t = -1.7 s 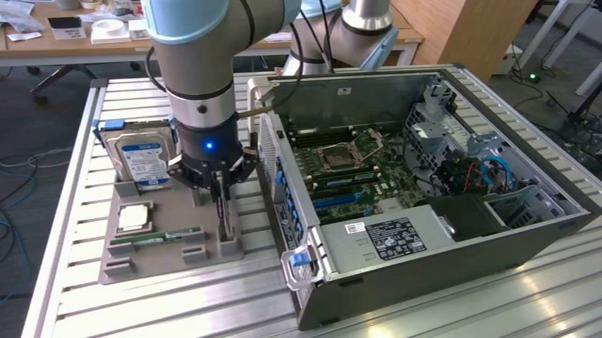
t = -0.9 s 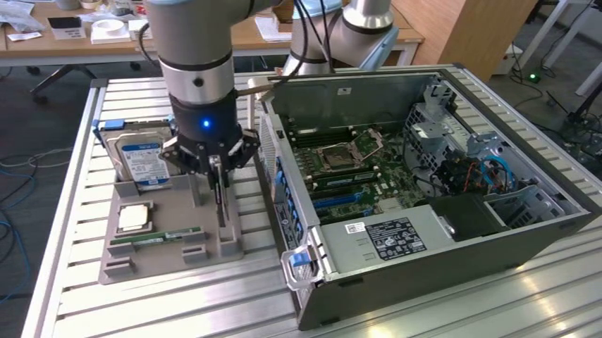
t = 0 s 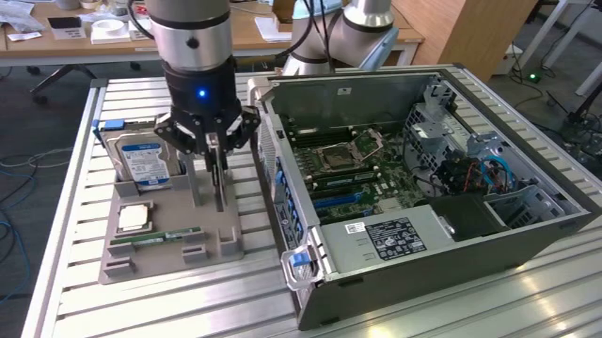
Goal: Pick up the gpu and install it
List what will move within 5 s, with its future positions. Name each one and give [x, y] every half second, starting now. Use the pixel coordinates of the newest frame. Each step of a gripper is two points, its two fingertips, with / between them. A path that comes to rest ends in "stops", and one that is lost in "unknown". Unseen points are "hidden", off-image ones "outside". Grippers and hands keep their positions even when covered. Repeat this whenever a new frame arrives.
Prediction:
graphics card: [217, 171] [216, 162] [215, 155] [214, 148] [213, 139] [212, 130] [212, 123] [211, 116] [213, 112] [216, 111] [219, 109]
gripper: [222, 167]/[211, 168] [221, 158]/[210, 159] [221, 151]/[209, 152] [220, 145]/[208, 147] [219, 136]/[207, 137] [218, 127]/[205, 128] [217, 119]/[204, 120] [217, 114]/[203, 115] [216, 108]/[203, 109] stops

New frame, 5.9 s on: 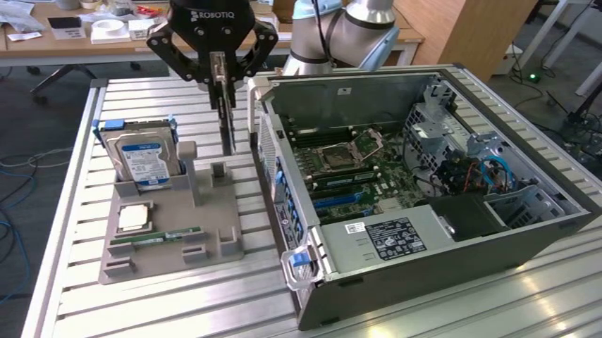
graphics card: [225, 105] [240, 103] [255, 101] [271, 99] [286, 97] [303, 97] [319, 96] [335, 95] [350, 93] [364, 92] [378, 91]
gripper: [229, 105]/[216, 105] [240, 103]/[227, 104] [255, 102]/[242, 102] [269, 100]/[256, 100] [285, 98]/[273, 99] [301, 96]/[289, 97] [317, 94]/[305, 95] [332, 93]/[320, 94] [346, 92]/[335, 92] [361, 90]/[350, 91] [374, 89]/[364, 89]

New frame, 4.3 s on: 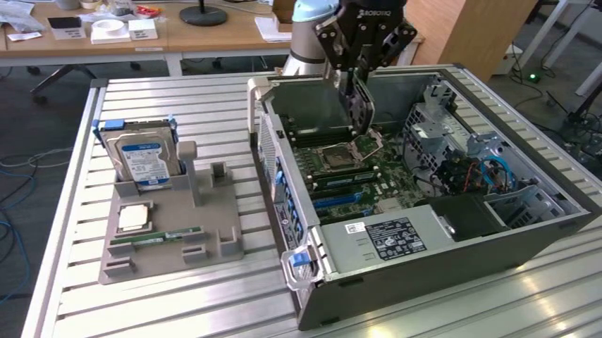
graphics card: [358, 93] [372, 92] [385, 91] [395, 89] [403, 88] [408, 87] [412, 86] [416, 86] [420, 86] [423, 86] [427, 85]
gripper: [355, 91]/[344, 91] [369, 89]/[358, 90] [382, 88]/[372, 89] [393, 87]/[383, 88] [403, 86]/[393, 87] [409, 85]/[400, 86] [411, 85]/[402, 86] [413, 85]/[404, 85] [417, 85]/[407, 85] [423, 84]/[413, 85] [429, 84]/[420, 85]

